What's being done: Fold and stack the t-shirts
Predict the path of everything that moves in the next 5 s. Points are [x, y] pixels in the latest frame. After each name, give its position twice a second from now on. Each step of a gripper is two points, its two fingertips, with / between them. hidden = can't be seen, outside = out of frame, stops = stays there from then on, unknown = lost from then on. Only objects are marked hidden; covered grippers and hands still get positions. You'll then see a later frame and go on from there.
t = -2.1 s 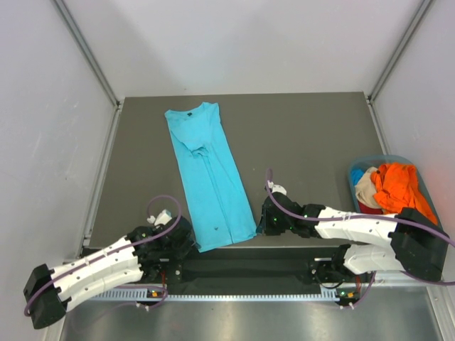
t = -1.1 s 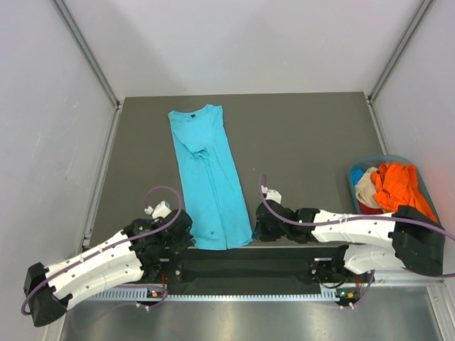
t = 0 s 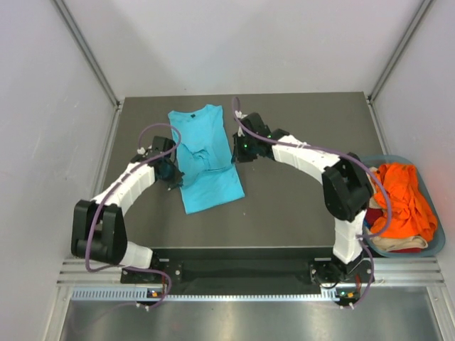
robot's left gripper: [181, 185]/[181, 185] [183, 171]/[183, 171] [181, 162]/[181, 162] [179, 163]/[179, 163] [176, 164]/[178, 162] [179, 169]/[179, 168] [184, 167]/[184, 167] [176, 155]/[176, 155] [170, 176]/[175, 171] [177, 197]/[182, 193] [180, 196]/[180, 196]
robot's right gripper: [233, 161]/[233, 161] [230, 148]/[230, 148] [233, 142]/[233, 142] [230, 142]/[230, 142] [228, 140]/[233, 139] [237, 143]/[242, 143] [234, 145]/[240, 145] [241, 169]/[252, 167] [239, 179]/[248, 177] [238, 182]/[243, 181] [233, 180]/[237, 179]

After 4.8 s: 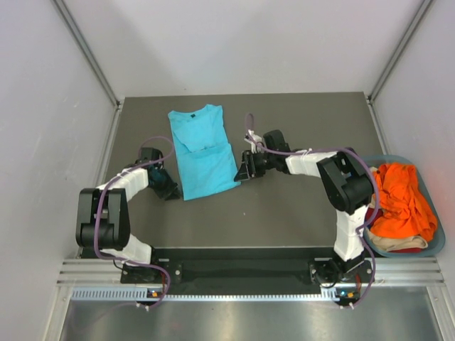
turquoise t-shirt: [203, 153] [203, 153] [203, 153] [203, 153] [206, 155] [218, 167] [230, 179] stops
robot's left gripper: [179, 197]/[181, 195] [180, 196]/[180, 196] [177, 197]/[182, 192] [185, 197]/[185, 197] [186, 197]/[186, 197] [196, 206]/[196, 206] [200, 225]/[200, 225] [199, 220]/[204, 218] [207, 221]/[210, 220] [195, 227]/[201, 225] [194, 232]/[203, 229]
robot's right gripper: [234, 180]/[239, 179] [234, 181]/[237, 181] [234, 182]/[237, 181] [234, 183]/[237, 183] [239, 186]/[239, 186] [252, 205]/[252, 205] [263, 223]/[264, 224] [271, 226]/[274, 226] [265, 222]/[266, 222] [268, 224]/[273, 224] [266, 222]/[273, 225]

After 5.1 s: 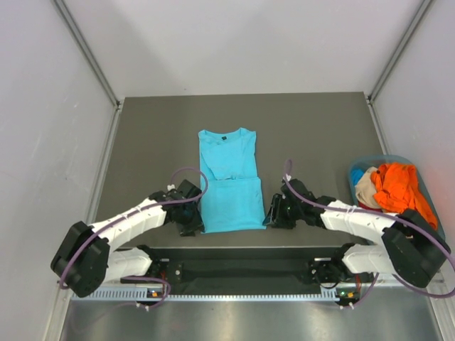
turquoise t-shirt: [230, 182] [230, 182] [230, 182] [230, 182] [230, 182] [230, 182] [230, 182] [233, 181] [233, 172] [231, 163] [230, 157]
robot's left gripper: [195, 234]/[203, 231] [202, 233]/[202, 233] [202, 233]/[202, 233] [202, 233]/[202, 233] [202, 233]/[202, 233] [202, 233]/[202, 233] [202, 233]/[202, 233] [206, 226]/[206, 226] [204, 194]/[204, 194] [202, 155]/[202, 155] [199, 137]/[199, 137]
robot's right gripper: [264, 223]/[271, 225] [260, 224]/[266, 226] [261, 225]/[265, 226] [263, 223]/[267, 224] [263, 223]/[267, 224] [261, 224]/[265, 224] [264, 225]/[264, 225] [272, 222]/[272, 222] [270, 193]/[270, 193] [263, 153]/[263, 153] [254, 129]/[254, 129]

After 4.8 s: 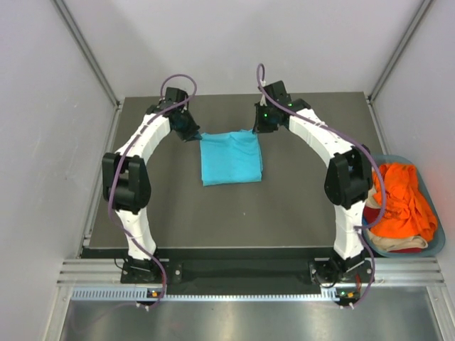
robot's left gripper: [200, 138]/[200, 138] [199, 134]/[199, 134] [191, 128]/[195, 124] [200, 131]/[204, 129] [201, 138]/[204, 136] [202, 135]/[206, 132] [198, 145]/[202, 141] [193, 168]/[198, 165] [204, 164]/[209, 162] [204, 176]/[209, 174] [206, 165]/[212, 162]
robot's right gripper: [255, 132]/[255, 132] [251, 131]/[251, 131] [250, 131]/[259, 133] [252, 149]/[263, 149] [254, 160]/[255, 160] [250, 156]/[256, 158] [250, 158]/[258, 160] [251, 163]/[254, 164] [247, 140]/[262, 143] [252, 138]/[256, 139] [251, 135]/[256, 137]

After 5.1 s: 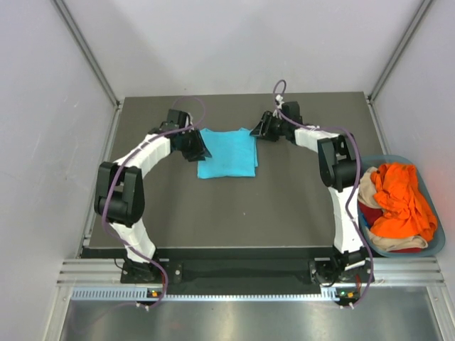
robot's left gripper: [205, 159]/[210, 156] [188, 162]/[193, 159] [187, 168]/[195, 164] [192, 167]/[200, 162] [193, 161]/[201, 156] [194, 161]/[201, 156] [199, 161]/[199, 161] [197, 164]/[197, 164] [181, 169]/[183, 168] [191, 158]/[197, 154] [198, 155]/[203, 152]
robot's right gripper: [251, 135]/[258, 137] [255, 149]/[263, 151] [245, 154]/[253, 156] [250, 156]/[252, 157] [250, 161]/[258, 162] [251, 167]/[253, 167] [247, 167]/[251, 169] [251, 168]/[259, 170] [255, 171]/[262, 174] [258, 171]/[266, 173] [259, 169]/[267, 171]

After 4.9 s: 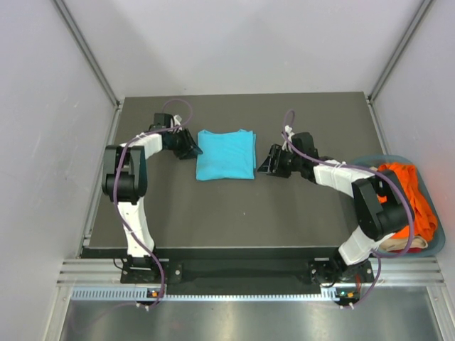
turquoise t-shirt: [226, 155] [226, 155] [215, 162] [199, 175] [192, 182] [188, 185] [188, 185] [187, 185] [182, 186] [163, 192] [150, 194]
robot's left gripper: [197, 156]/[202, 152] [201, 154]/[201, 154] [191, 164]/[191, 164] [173, 186]/[173, 186] [159, 201]/[168, 196] [171, 165]/[181, 163] [170, 168]/[180, 167] [173, 171]/[173, 171] [164, 178]/[164, 178] [137, 191]/[137, 191] [120, 187]/[120, 187]
robot's right gripper: [259, 170]/[267, 172] [259, 169]/[267, 171] [259, 170]/[268, 172] [263, 173]/[271, 175] [264, 176]/[272, 177] [263, 176]/[271, 177] stops

